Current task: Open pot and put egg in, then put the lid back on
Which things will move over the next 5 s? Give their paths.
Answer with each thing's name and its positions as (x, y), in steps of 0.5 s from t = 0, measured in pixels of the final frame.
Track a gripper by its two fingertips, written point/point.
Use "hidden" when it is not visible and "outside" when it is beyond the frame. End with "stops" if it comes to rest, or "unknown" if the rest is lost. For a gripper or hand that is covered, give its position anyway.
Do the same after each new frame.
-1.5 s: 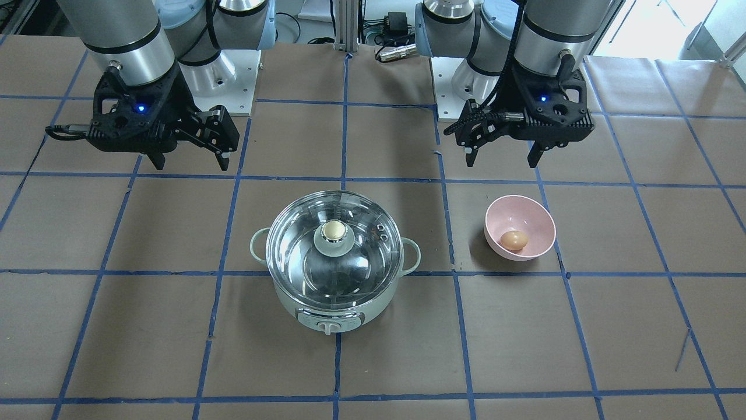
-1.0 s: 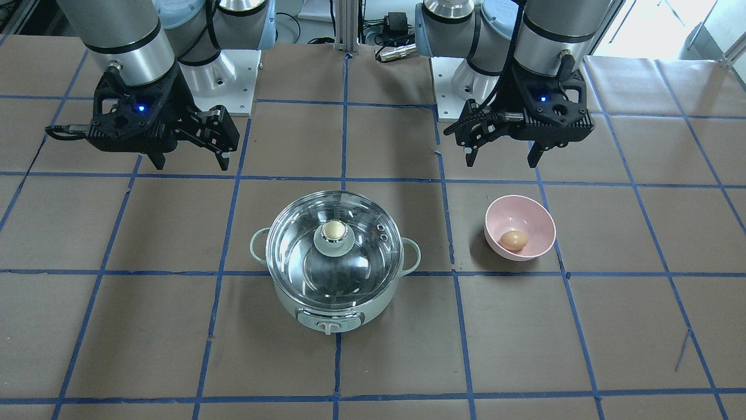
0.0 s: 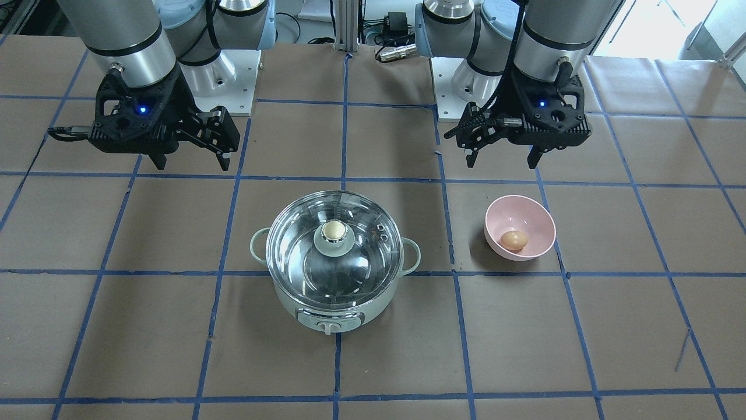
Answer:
robot's left gripper: (528, 167)/(473, 166) (528, 179)/(479, 180) (527, 204)/(484, 200) (533, 217)/(494, 201) (538, 228)/(499, 211) (540, 238)/(500, 223) (534, 243)/(495, 228) (530, 247)/(492, 233) (533, 246)/(494, 232) (531, 244)/(494, 230) (527, 243)/(495, 231)

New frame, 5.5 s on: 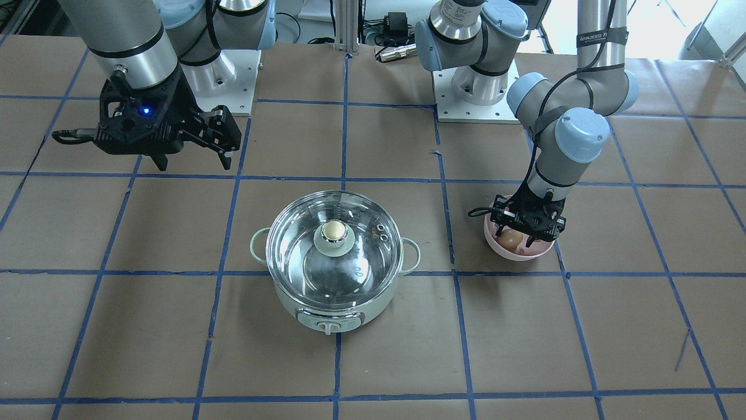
brown egg: (512, 239) (512, 240) (513, 240) (514, 240) (517, 234) (516, 219) (495, 181) (484, 161) stops
robot's left gripper: (525, 244)/(498, 234) (523, 244)/(497, 234) (520, 243)/(499, 235) (522, 245)/(502, 237) (525, 243)/(505, 236) (529, 229)/(506, 222) (511, 184)/(483, 179) (496, 163)/(468, 159) stops
robot's right gripper: (225, 166)/(166, 167) (225, 164)/(166, 166) (225, 162)/(166, 164) (225, 162)/(166, 164) (225, 162)/(166, 164) (225, 162)/(166, 164) (225, 162)/(166, 164) (222, 163)/(163, 165) (231, 167)/(173, 167) (340, 196)/(286, 195) (364, 217)/(313, 218)

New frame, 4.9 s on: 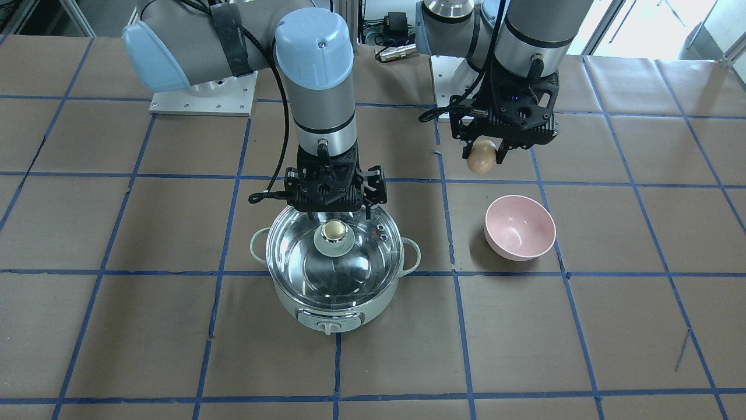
brown egg: (481, 157) (482, 157) (483, 157) (483, 157) (441, 183) (395, 212) (366, 232) (346, 249) (335, 266) stops
glass pot lid with knob: (335, 247) (335, 247) (334, 248) (333, 250) (261, 237) (180, 223) (149, 214) (145, 207) (151, 203) (212, 213) (285, 234)
robot's left gripper: (495, 160)/(467, 156) (496, 160)/(467, 155) (496, 160)/(467, 155) (496, 160)/(468, 155) (495, 164)/(466, 160) (438, 201)/(410, 196) (359, 244)/(334, 238) (345, 251)/(320, 243) (356, 249)/(309, 235) (392, 219)/(342, 206) (500, 169)/(443, 163)
robot's right gripper: (364, 216)/(313, 216) (363, 227)/(313, 229) (359, 231)/(314, 233) (347, 235)/(320, 235) (297, 232)/(268, 231) (193, 208)/(161, 208) (146, 189)/(113, 189) (149, 184)/(117, 184) (153, 181)/(120, 182) (197, 192)/(166, 191) (297, 215)/(268, 213)

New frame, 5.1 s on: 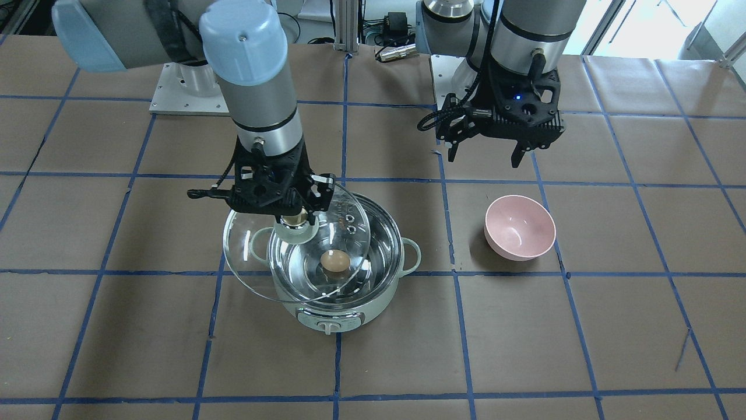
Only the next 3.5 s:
glass pot lid with knob: (297, 239) (341, 251) (340, 254) (334, 255) (335, 251) stops
robot's left gripper: (507, 166)/(449, 161) (519, 162)/(461, 157) stops
robot's right gripper: (307, 220)/(278, 218) (358, 236)/(331, 234) (356, 236)/(328, 235) (347, 236)/(319, 237) (346, 234)/(319, 233) (353, 234)/(313, 233) (296, 228)/(239, 228) (221, 186)/(160, 184)

